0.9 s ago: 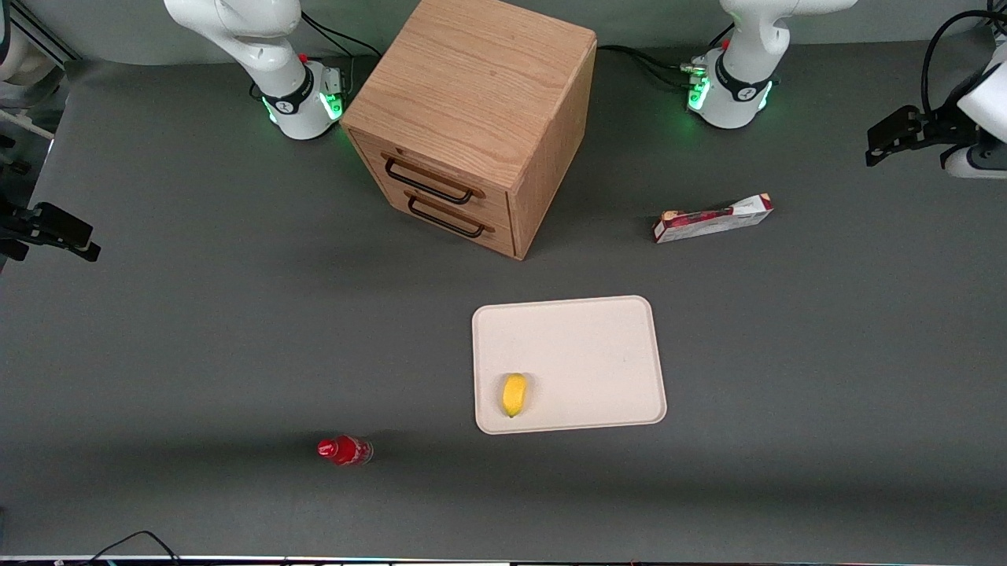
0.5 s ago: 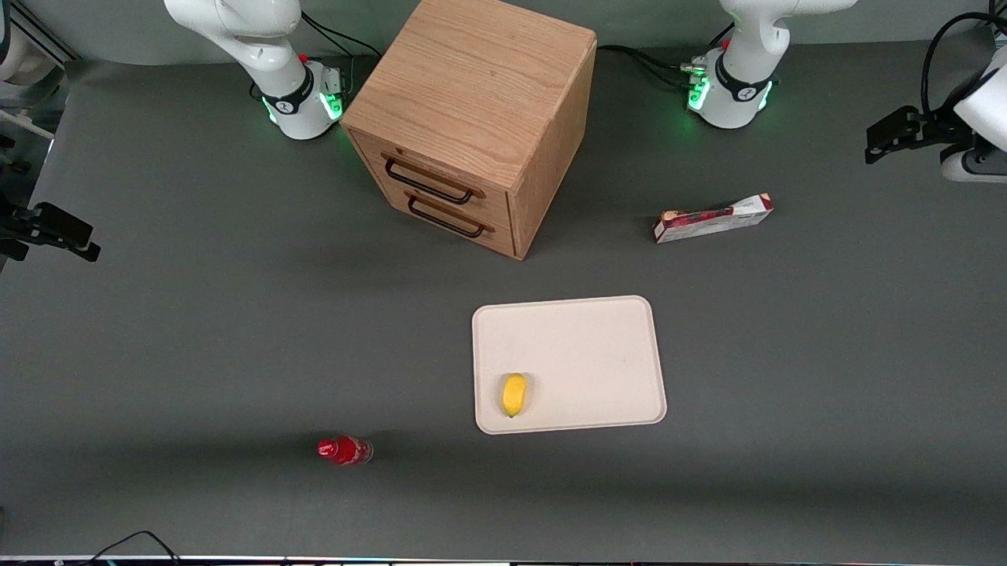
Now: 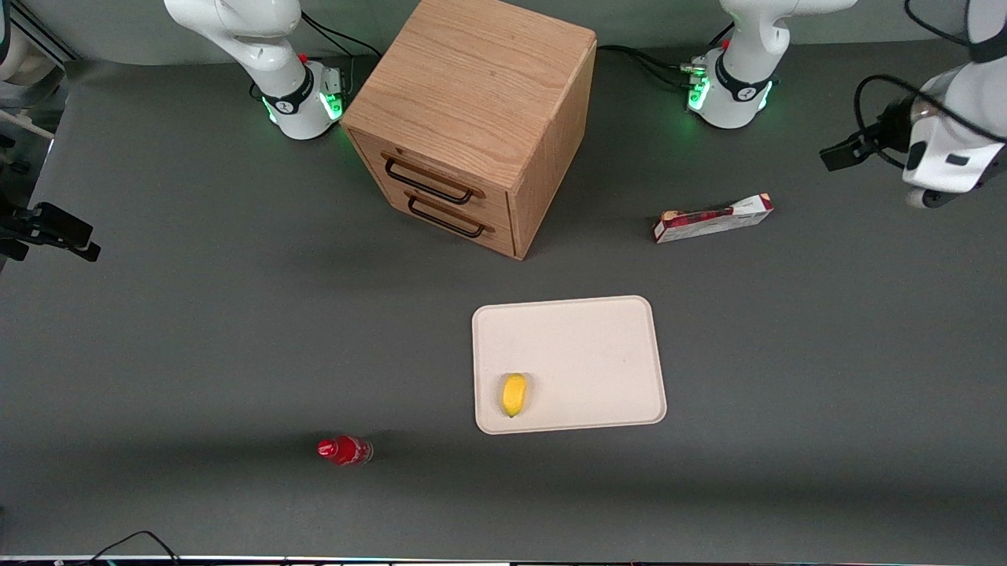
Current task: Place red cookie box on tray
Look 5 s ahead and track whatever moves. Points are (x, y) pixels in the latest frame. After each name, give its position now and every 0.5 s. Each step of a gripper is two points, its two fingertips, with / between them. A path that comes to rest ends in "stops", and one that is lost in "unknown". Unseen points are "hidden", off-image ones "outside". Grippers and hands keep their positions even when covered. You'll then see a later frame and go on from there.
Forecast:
red cookie box: (714, 219) (714, 219) (714, 219) (714, 219) (713, 222) (722, 248) (730, 289) (673, 318) (635, 345) stops
gripper: (827, 155)/(879, 123) (755, 205)/(784, 164) (728, 222)/(747, 184) (706, 232)/(721, 196) (705, 228)/(710, 215) (723, 245)/(723, 243) (732, 284)/(734, 282) (666, 319)/(668, 319) (630, 341)/(635, 341) (640, 330)/(681, 323) (748, 255)/(807, 252)

